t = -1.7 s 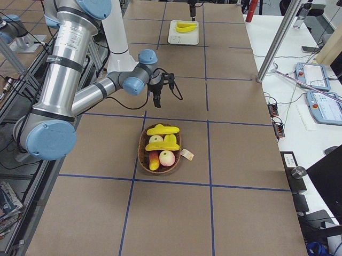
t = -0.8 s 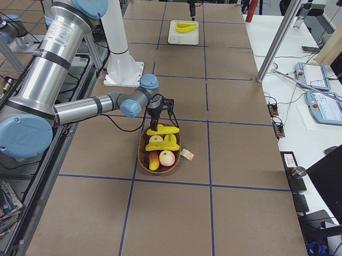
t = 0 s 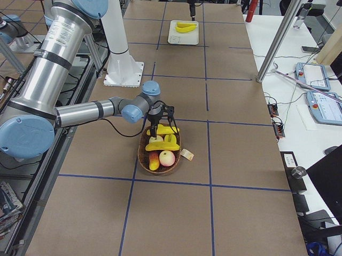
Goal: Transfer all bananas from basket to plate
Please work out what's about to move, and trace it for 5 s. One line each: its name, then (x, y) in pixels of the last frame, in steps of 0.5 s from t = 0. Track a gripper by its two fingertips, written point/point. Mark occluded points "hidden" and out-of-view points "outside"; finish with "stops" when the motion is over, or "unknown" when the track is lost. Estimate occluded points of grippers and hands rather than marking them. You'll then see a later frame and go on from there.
yellow banana: (163, 130) (163, 130) (163, 129) (166, 124) (174, 109) (179, 91) (180, 70) (180, 62) (180, 57) (180, 52) (179, 50)
robot's left gripper: (191, 18)/(192, 22) (191, 18)/(192, 22) (191, 18)/(192, 22) (191, 18)/(192, 22) (191, 18)/(192, 22) (191, 21)/(192, 25) (189, 27)/(191, 29) (185, 36)/(188, 35) (184, 42)/(187, 40) (183, 48)/(185, 45) (181, 51)/(183, 49)
robot's right gripper: (157, 124)/(155, 137) (156, 126)/(154, 138) (154, 127)/(153, 136) (155, 124)/(153, 129) (164, 110)/(162, 117) (171, 92)/(171, 98) (173, 69)/(174, 75) (173, 59)/(174, 64) (172, 53)/(173, 58) stops

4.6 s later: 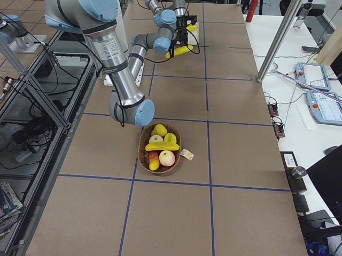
yellow banana: (180, 51) (179, 50) (179, 50) (179, 50) (181, 47) (185, 38) (187, 33) stops
robot's left gripper: (182, 49)/(184, 47) (181, 52)/(183, 49) (181, 52)/(182, 51) (181, 52)/(182, 51) (183, 52)/(184, 52) (187, 42)/(189, 43) (188, 34)/(188, 35) (188, 32)/(188, 34) (186, 32)/(187, 34) (186, 28)/(188, 33) (187, 26)/(189, 31)
robot's right gripper: (171, 52)/(172, 57) (171, 51)/(171, 56) (170, 50)/(171, 55) (169, 46)/(170, 56) (170, 44)/(172, 56) (177, 53)/(178, 65) (178, 61)/(179, 73) (179, 63)/(179, 75) (179, 63)/(179, 75) (181, 66)/(181, 78) (180, 84)/(181, 96)

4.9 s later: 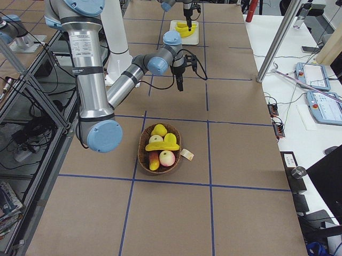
yellow banana: (162, 146) (162, 146) (162, 146) (162, 146) (162, 146) (163, 146) (163, 146) (163, 145) (168, 137) (176, 122) (184, 102)
robot's left gripper: (187, 27)/(188, 32) (189, 26)/(191, 30) (190, 27)/(192, 31) (190, 27)/(192, 31) (190, 27)/(192, 31) (190, 27)/(192, 31) (190, 27)/(192, 31) (190, 27)/(192, 31) (190, 27)/(192, 31) (191, 28)/(192, 31) (192, 32)/(195, 34)
robot's right gripper: (180, 79)/(181, 91) (175, 107)/(176, 120) (163, 130)/(163, 144) (155, 136)/(156, 151) (152, 141)/(152, 155) (151, 144)/(151, 155) (151, 146)/(151, 153) (152, 145)/(152, 151) (154, 139)/(154, 146) (166, 121)/(166, 128) (179, 102)/(180, 109)

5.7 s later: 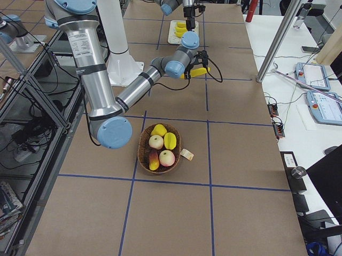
yellow banana: (196, 73) (192, 64) (188, 56) (184, 49) (183, 49) (184, 48) (184, 48) (190, 45) (194, 41) (191, 37) (188, 34)
robot's left gripper: (189, 37)/(192, 37) (189, 39)/(192, 38) (189, 42)/(193, 39) (188, 48)/(191, 45) (183, 51)/(186, 49) (183, 52)/(184, 51) (184, 51)/(185, 51) (192, 49)/(193, 49) (196, 41)/(197, 42) (193, 37)/(195, 38) (188, 34)/(190, 36)
robot's right gripper: (185, 73)/(186, 79) (184, 58)/(184, 64) (178, 53)/(178, 58) (174, 49)/(175, 54) (174, 49)/(174, 54) (173, 49)/(174, 54) (172, 43)/(173, 54) (171, 40)/(173, 53) (176, 48)/(177, 60) (179, 53)/(179, 65) (180, 55)/(180, 66)

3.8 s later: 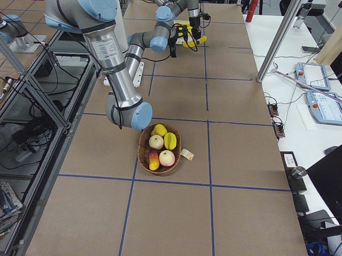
yellow banana: (195, 42) (192, 39) (189, 35) (187, 34) (187, 36) stops
robot's left gripper: (195, 44)/(197, 45) (195, 39)/(196, 40) (190, 35)/(192, 37) (187, 35)/(188, 37) (185, 32)/(188, 37) (190, 23)/(192, 27) (198, 4)/(197, 10) outside outside stops
robot's right gripper: (174, 45)/(175, 57) (178, 51)/(179, 63) (179, 54)/(180, 66) (181, 55)/(181, 67) (183, 62)/(183, 74) (189, 85)/(191, 97) (197, 115)/(202, 128) (194, 145)/(199, 163) (187, 158)/(190, 177) (185, 169)/(186, 189) (186, 167)/(186, 188)

